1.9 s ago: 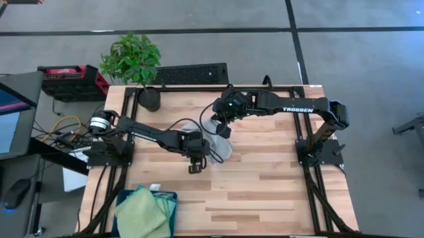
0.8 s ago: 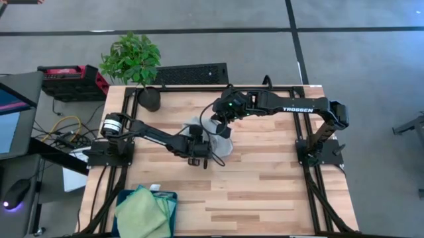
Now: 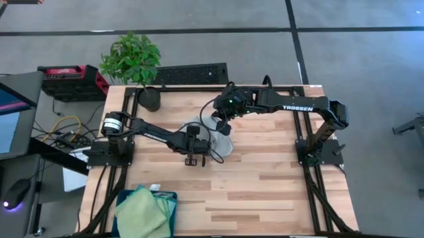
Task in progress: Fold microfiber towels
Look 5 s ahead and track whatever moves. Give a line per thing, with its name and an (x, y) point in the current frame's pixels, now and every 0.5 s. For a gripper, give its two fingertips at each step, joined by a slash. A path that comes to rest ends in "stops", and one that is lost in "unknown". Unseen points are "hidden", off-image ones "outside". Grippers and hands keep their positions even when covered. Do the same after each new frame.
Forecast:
light gray microfiber towel: (209, 136) (209, 136) (209, 136) (210, 136) (210, 135) (212, 134) (215, 133) (220, 133) stops
robot's left gripper: (197, 144)/(197, 144) (198, 138)/(197, 141) (199, 139)/(199, 143) (204, 138)/(204, 141) (205, 139)/(204, 142) (200, 141)/(200, 141) (199, 141)/(199, 141) (197, 123)/(197, 123) (200, 122)/(200, 122) (204, 117)/(204, 117) (206, 119)/(206, 119)
robot's right gripper: (213, 116)/(213, 116) (212, 116)/(212, 116) (212, 116)/(212, 116) (212, 116)/(212, 116) (212, 116)/(212, 116) (215, 114)/(215, 114) (237, 112)/(237, 112) (247, 112)/(247, 111) (243, 117)/(244, 111) (222, 135)/(222, 125) (210, 139)/(211, 130)

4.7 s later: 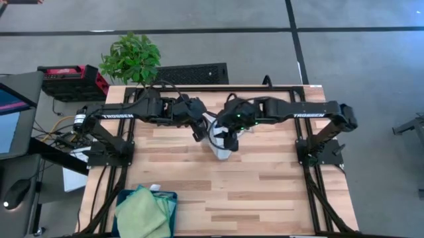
light gray microfiber towel: (223, 135) (221, 134) (219, 132) (214, 131) (209, 134) (219, 115) (232, 90) (234, 99) (229, 123) (225, 134) (224, 138)
robot's left gripper: (205, 117)/(205, 117) (206, 119)/(206, 119) (206, 112)/(206, 112) (203, 109)/(203, 109) (197, 112)/(197, 112) (191, 109)/(191, 109) (202, 73)/(202, 73) (206, 92)/(206, 92) (200, 129)/(200, 129) (196, 155)/(196, 155) (195, 164)/(195, 164)
robot's right gripper: (215, 137)/(215, 127) (209, 137)/(210, 129) (208, 137)/(210, 131) (208, 136)/(209, 133) (215, 138)/(215, 137) (237, 112)/(237, 112) (250, 69)/(250, 69) (255, 84)/(255, 84) (248, 128)/(248, 128) (245, 150)/(245, 150) (242, 157)/(242, 157)

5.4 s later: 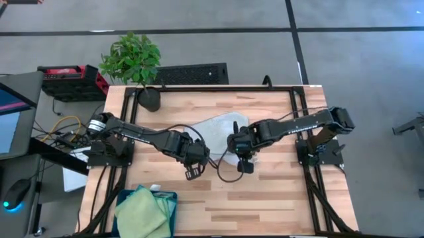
robot's left gripper: (192, 161)/(192, 161) (190, 144)/(190, 144) (189, 132)/(189, 132) (188, 127)/(188, 127) (186, 125)/(187, 125) (185, 123)/(189, 127) (189, 132)/(193, 136) stops
robot's right gripper: (239, 156)/(239, 156) (235, 136)/(235, 136) (232, 119)/(232, 118) (229, 113)/(229, 112) (228, 111)/(228, 108) (232, 115)/(234, 106) (241, 120)/(245, 114) (242, 124)/(245, 118) (241, 125)/(245, 119) (242, 124)/(243, 122) (243, 112)/(244, 112)

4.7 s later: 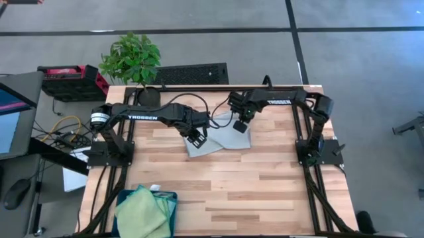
light gray microfiber towel: (217, 134) (217, 133) (217, 133) (217, 133) (217, 133) (217, 133) (217, 133) (213, 133) (207, 134) (200, 136) (194, 137)
robot's left gripper: (189, 133)/(193, 137) (189, 134)/(193, 138) (189, 137)/(193, 141) (188, 141)/(191, 145) (186, 142)/(190, 147) (186, 142)/(190, 147) (186, 142)/(190, 147) (186, 143)/(189, 148) (186, 144)/(189, 148) (181, 140)/(185, 144) (177, 137)/(182, 141)
robot's right gripper: (243, 121)/(244, 120) (243, 114)/(244, 112) (247, 130)/(248, 124) (247, 149)/(245, 143) (245, 147)/(244, 140) (245, 144)/(244, 138) (243, 146)/(243, 141) (243, 143)/(242, 141) (216, 128)/(216, 128) (198, 128)/(198, 128) (189, 134)/(189, 134)

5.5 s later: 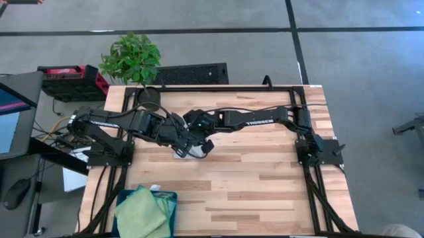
robot's right gripper: (187, 137)/(185, 135) (192, 142)/(189, 135) (203, 137)/(203, 130) (204, 138)/(203, 132) (195, 134)/(194, 128) (188, 130)/(187, 123) (199, 130)/(200, 123) (201, 129)/(201, 123) (194, 134)/(194, 128) (196, 134)/(196, 128) (194, 130)/(194, 128)

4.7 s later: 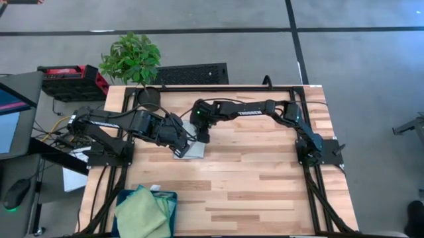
robot's left gripper: (174, 136)/(179, 140) (174, 136)/(179, 140) (174, 136)/(179, 140) (174, 137)/(179, 140) (174, 137)/(179, 141) (175, 135)/(179, 139) (168, 122)/(173, 126) (183, 122)/(186, 127) (197, 127)/(196, 133) (196, 120)/(196, 125) (195, 122)/(195, 127)
robot's right gripper: (195, 133)/(195, 127) (192, 131)/(192, 131) (180, 125)/(180, 125) (176, 127)/(176, 123) (178, 135)/(180, 126) (185, 136)/(186, 127) (206, 141)/(206, 131) (223, 135)/(222, 125) (234, 131)/(233, 119) stops

